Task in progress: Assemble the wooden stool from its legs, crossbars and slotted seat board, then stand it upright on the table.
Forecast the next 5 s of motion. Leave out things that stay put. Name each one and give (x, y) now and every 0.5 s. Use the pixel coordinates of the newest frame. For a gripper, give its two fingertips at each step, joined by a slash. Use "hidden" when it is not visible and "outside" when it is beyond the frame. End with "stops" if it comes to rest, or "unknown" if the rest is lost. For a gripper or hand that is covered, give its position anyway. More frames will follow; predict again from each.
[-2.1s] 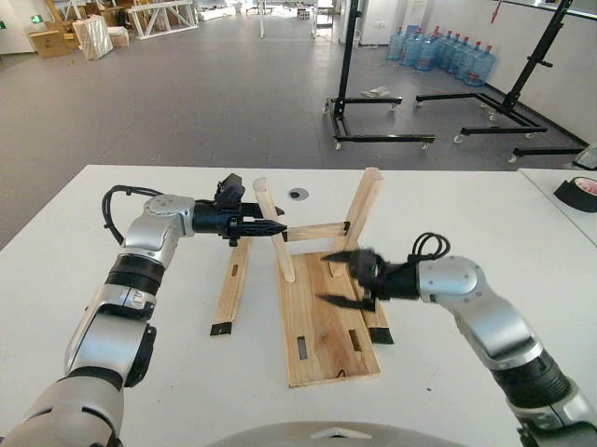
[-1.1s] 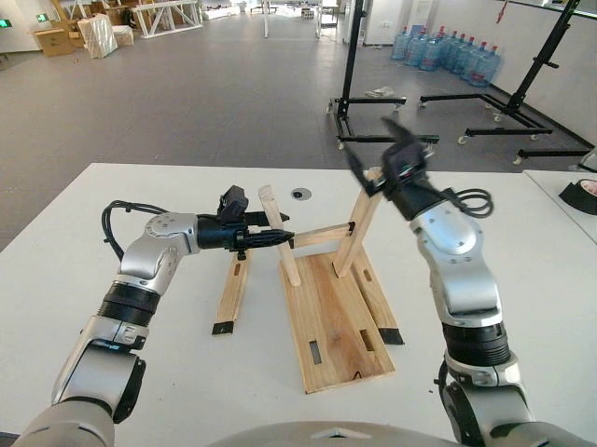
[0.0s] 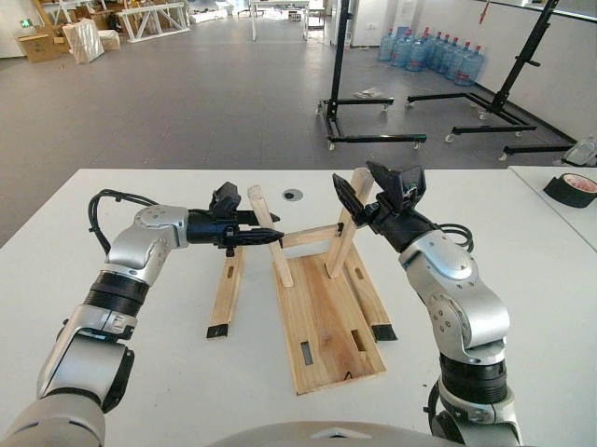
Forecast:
slotted wooden seat board: (326, 319) (326, 319) (324, 309) (320, 302) stops
wooden stool leg: (271, 236) (271, 235) (270, 225) (274, 217) stops
short wooden crossbar: (312, 235) (312, 235) (308, 224) (312, 220) stops
short wooden crossbar: hidden hidden hidden hidden (139, 273) (139, 273) (195, 245) (260, 220) (293, 230) (307, 234) (351, 247)
left gripper: (280, 219)/(285, 235) (282, 219)/(285, 235) (277, 238)/(288, 263) (253, 215)/(270, 232) (136, 256)/(164, 259) (126, 274)/(147, 276) (182, 250)/(199, 257) (246, 224)/(259, 237) (279, 230)/(289, 245) (280, 230)/(290, 246) (260, 228)/(274, 242)
right gripper: (333, 174)/(367, 161) (335, 175)/(368, 162) (336, 167)/(368, 159) (365, 141)/(396, 130) (341, 239)/(356, 231) (331, 254)/(348, 244) (331, 234)/(345, 228) (327, 209)/(338, 208) (306, 199)/(319, 202) (316, 210)/(329, 212) (355, 226)/(368, 227)

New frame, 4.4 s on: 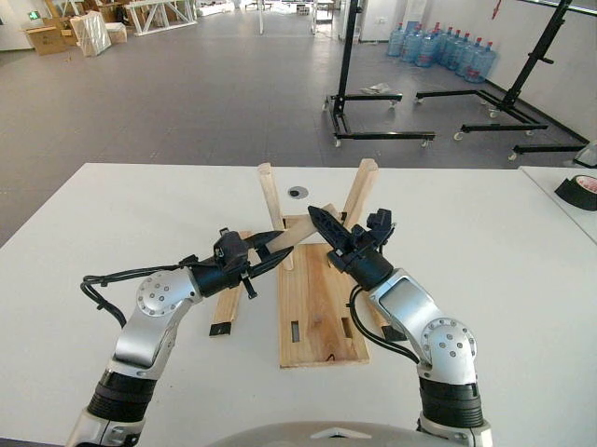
wooden leg with slot and taped end: (369, 284) (369, 284) (369, 284) (370, 285) (372, 288) (385, 284) (393, 281) stops
short wooden crossbar: (298, 231) (342, 244) (385, 258) (384, 250) (384, 254) (392, 250) (397, 247) (397, 246) (396, 246) (397, 246) (401, 248)
left gripper: (285, 231)/(294, 247) (264, 229)/(277, 243) (243, 226)/(260, 239) (245, 227)/(262, 239) (243, 230)/(260, 242) (245, 232)/(262, 244) (247, 234)/(264, 247) (249, 236)/(266, 249) (252, 239)/(269, 252) stops
right gripper: (308, 207)/(321, 209) (347, 223)/(360, 224) (387, 238)/(399, 239) (383, 229)/(399, 233) (382, 235)/(399, 237) (388, 232)/(406, 233) (390, 233)/(410, 232) (388, 232)/(412, 228) (389, 194)/(417, 187) (395, 148)/(426, 142) (401, 186)/(429, 184)

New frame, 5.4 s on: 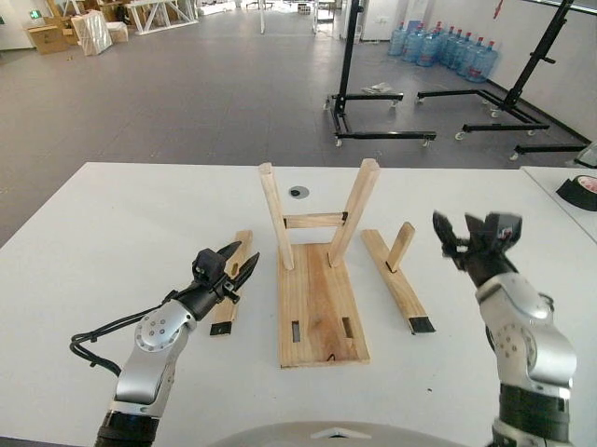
wooden leg with slot and taped end: (396, 280) (395, 279) (394, 279) (409, 187) (368, 177) (285, 262) (282, 270) (280, 271) (261, 274) (264, 279) (274, 276)
short wooden crossbar: (401, 248) (397, 247) (401, 247) (446, 156) (424, 140) (337, 214) (333, 224) (330, 232) (310, 252) (316, 268) (326, 269)
left gripper: (242, 241)/(259, 252) (237, 230)/(256, 240) (236, 230)/(261, 244) (246, 227)/(272, 243) (261, 225)/(278, 240) (275, 223)/(277, 239) (271, 225)/(270, 236) (270, 230)/(271, 242) (260, 237)/(265, 252) (271, 243)/(275, 262) (282, 240)/(286, 260)
right gripper: (435, 211)/(465, 214) (390, 289)/(422, 286) (391, 292)/(417, 289) (401, 210)/(427, 211) (372, 209)/(394, 203) (312, 299)/(326, 277) (310, 311)/(323, 284) (310, 315)/(319, 285) (349, 301)/(360, 277) (351, 310)/(364, 284) (335, 327)/(349, 298)

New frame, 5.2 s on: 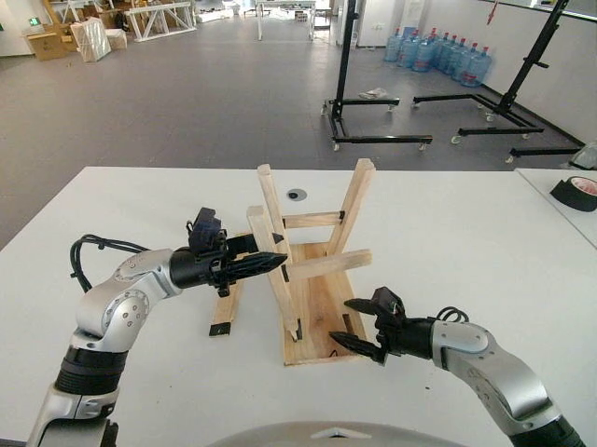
slotted wooden seat board: (323, 301) (322, 298) (325, 295) (325, 291) (327, 289) (327, 296) stops
wooden stool leg: (350, 212) (348, 209) (353, 208) (349, 203) (350, 200) (356, 208) stops
wooden leg with slot and taped end: (275, 273) (282, 277) (285, 293) (293, 293) (304, 291) (291, 299) stops
wooden leg with slot and taped end: (232, 283) (232, 283) (232, 283) (232, 283) (232, 283) (229, 281) (224, 279) (225, 278) (226, 262) (219, 186) (272, 226)
short wooden crossbar: (326, 265) (333, 273) (340, 295) (347, 291) (358, 287) (349, 300) stops
left gripper: (284, 237)/(287, 256) (292, 247)/(297, 268) (290, 282)/(296, 312) (258, 308)/(269, 335) (228, 263)/(251, 275) (217, 280)/(239, 285) (213, 266)/(230, 270) (215, 264)/(236, 268) (217, 258)/(236, 264) (204, 190)/(225, 198) (259, 226)/(264, 237)
right gripper: (329, 333)/(344, 303) (327, 329)/(342, 299) (329, 326)/(347, 299) (328, 315)/(353, 295) (332, 306)/(360, 292) (335, 319)/(363, 301) (354, 309)/(377, 291) (366, 304)/(384, 283) (370, 291)/(388, 269) (363, 244)/(383, 234) (329, 225)/(339, 216)

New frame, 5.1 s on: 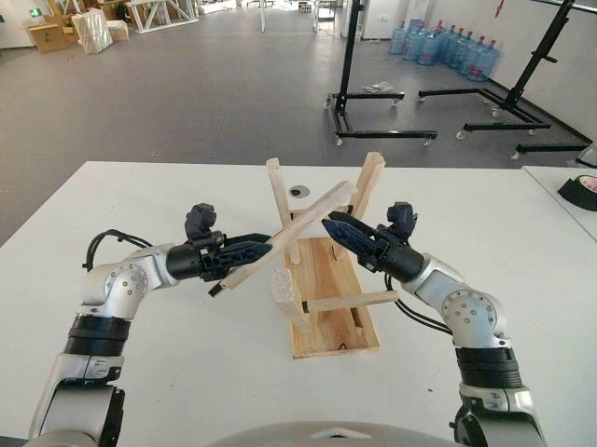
slotted wooden seat board: (327, 296) (327, 296) (327, 296) (327, 296) (327, 296) (332, 296) (340, 295) (338, 297) (329, 298) (322, 292) (320, 290)
wooden stool leg: (283, 212) (283, 212) (283, 212) (283, 212) (283, 212) (291, 211) (305, 210) (307, 209) (304, 207) (300, 203) (298, 201)
wooden stool leg: (356, 208) (356, 208) (356, 208) (356, 208) (356, 208) (365, 208) (380, 210) (382, 212) (379, 213) (373, 210) (371, 209)
short wooden crossbar: (320, 215) (320, 215) (320, 215) (320, 215) (320, 215) (328, 215) (342, 215) (343, 216) (340, 216) (335, 212) (334, 210)
wooden leg with slot and taped end: (291, 299) (291, 299) (291, 299) (291, 299) (291, 299) (296, 297) (302, 293) (298, 291) (282, 286) (273, 278) (271, 274)
wooden leg with slot and taped end: (285, 237) (293, 239) (330, 245) (368, 251) (405, 257) (419, 276) (422, 277) (420, 278) (411, 285) (400, 285) (395, 284)
short wooden crossbar: (349, 300) (349, 300) (349, 300) (349, 300) (349, 300) (354, 300) (360, 302) (356, 301) (339, 299) (329, 291) (326, 288)
left gripper: (271, 237)/(272, 247) (281, 238)/(283, 248) (271, 234)/(273, 245) (262, 229)/(264, 243) (253, 224)/(255, 240) (227, 211)/(249, 219) (222, 213)/(246, 218) (225, 210)/(249, 215) (225, 208)/(249, 214) (223, 192)/(247, 199) (238, 183)/(262, 195)
right gripper: (322, 221)/(329, 213) (322, 227)/(328, 222) (348, 234)/(353, 226) (374, 240)/(377, 230) (400, 247)/(402, 234) (407, 281)/(405, 257) (411, 287)/(405, 260) (411, 286)/(404, 260) (398, 297)/(393, 269) (384, 298)/(382, 269) (379, 298)/(377, 269)

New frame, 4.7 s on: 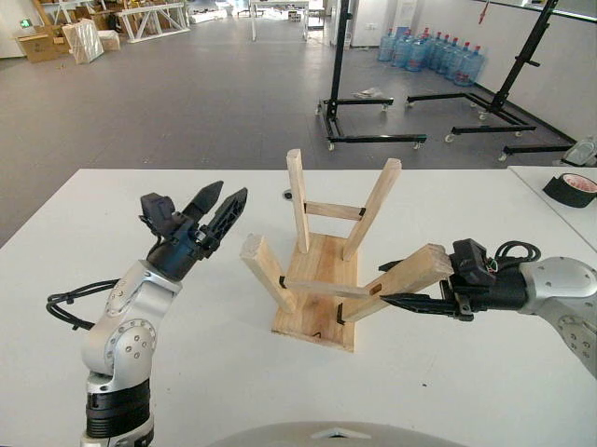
slotted wooden seat board: (320, 290) (320, 290) (318, 287) (316, 283) (314, 278) (311, 274) (307, 271) (303, 267) (302, 265) stops
wooden stool leg: (298, 201) (298, 201) (298, 200) (294, 197) (290, 195) (280, 194) (266, 194) (253, 195) (247, 195) (244, 195) (241, 196)
wooden stool leg: (371, 209) (371, 209) (370, 207) (365, 203) (360, 199) (348, 194) (332, 188) (316, 182) (308, 179) (303, 176) (299, 174)
short wooden crossbar: (334, 210) (334, 210) (332, 209) (329, 206) (324, 203) (314, 199) (299, 196) (285, 193) (279, 192) (275, 190) (271, 189)
wooden leg with slot and taped end: (270, 274) (271, 274) (268, 272) (267, 267) (267, 263) (269, 260) (273, 258) (277, 256) (282, 255) (286, 254) (290, 253)
wooden leg with slot and taped end: (396, 284) (394, 284) (385, 285) (379, 279) (375, 270) (372, 260) (370, 249) (368, 238) (367, 232) (366, 227) (365, 223)
short wooden crossbar: (326, 288) (327, 288) (323, 285) (321, 279) (320, 272) (320, 266) (322, 260) (324, 254) (326, 250) (328, 247) (329, 244)
left gripper: (223, 182)/(246, 188) (248, 185)/(272, 200) (242, 185)/(267, 199) (238, 183)/(263, 194) (237, 179)/(262, 189) (246, 179)/(271, 190) (263, 181)/(287, 195) (279, 182)/(303, 200) (287, 183)/(312, 202) (293, 184)/(319, 202) (296, 184)/(322, 203)
right gripper: (380, 297)/(379, 268) (378, 298)/(376, 269) (367, 300)/(367, 271) (362, 293)/(362, 265) (359, 284)/(358, 257) (361, 274)/(363, 244) (366, 263)/(374, 226) (371, 253)/(385, 208) (368, 221)/(387, 174) (363, 185)/(386, 137) (347, 168)/(376, 119)

